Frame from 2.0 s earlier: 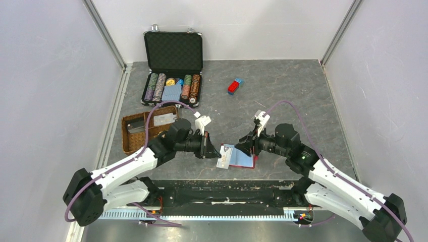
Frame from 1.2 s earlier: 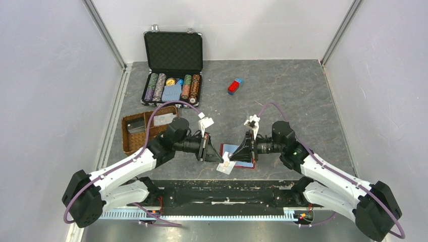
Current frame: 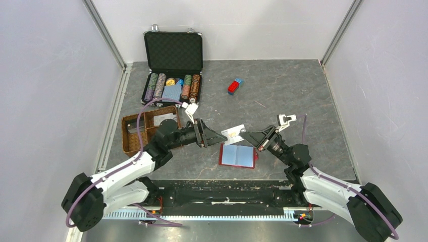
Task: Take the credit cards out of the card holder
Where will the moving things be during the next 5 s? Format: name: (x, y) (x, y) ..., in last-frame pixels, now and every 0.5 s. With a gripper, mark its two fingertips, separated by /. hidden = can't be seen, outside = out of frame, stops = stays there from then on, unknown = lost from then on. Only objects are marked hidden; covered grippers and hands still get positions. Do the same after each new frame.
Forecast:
white credit card: (233, 134) (238, 132) (237, 130) (213, 117) (170, 110) (163, 114) (164, 117) stops
robot's left gripper: (223, 136)/(227, 138) (231, 138)/(232, 137) (233, 137)/(233, 137) (208, 123)/(208, 123) (168, 113)/(168, 113) (161, 118)/(161, 118) (162, 122)/(162, 122) (162, 121)/(162, 121) (165, 119)/(165, 119) (167, 119)/(167, 119) (165, 119)/(168, 116)
robot's right gripper: (240, 133)/(240, 133) (245, 131)/(245, 131) (245, 130)/(245, 130) (240, 134)/(245, 133) (238, 140)/(247, 136) stops

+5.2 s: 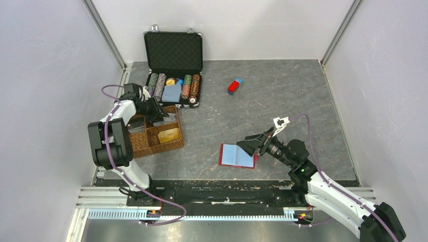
red card holder with blue sleeves: (237, 156) (237, 156) (237, 156) (237, 156) (237, 156) (237, 156) (237, 156) (241, 154) (250, 150) (259, 146) (265, 144)
robot's left gripper: (165, 119)/(169, 116) (164, 117)/(169, 114) (163, 118)/(168, 114) (161, 116)/(167, 112) (158, 111)/(165, 107) (169, 113)/(179, 110) (168, 128)/(183, 125) stops
robot's right gripper: (237, 142)/(245, 137) (237, 142)/(245, 138) (237, 142)/(245, 138) (237, 141)/(247, 137) (237, 137)/(249, 135) (233, 149)/(246, 147) (223, 154)/(238, 151) (226, 154)/(235, 152) (230, 154)/(235, 153) (254, 141)/(260, 141) (247, 134)/(265, 130)

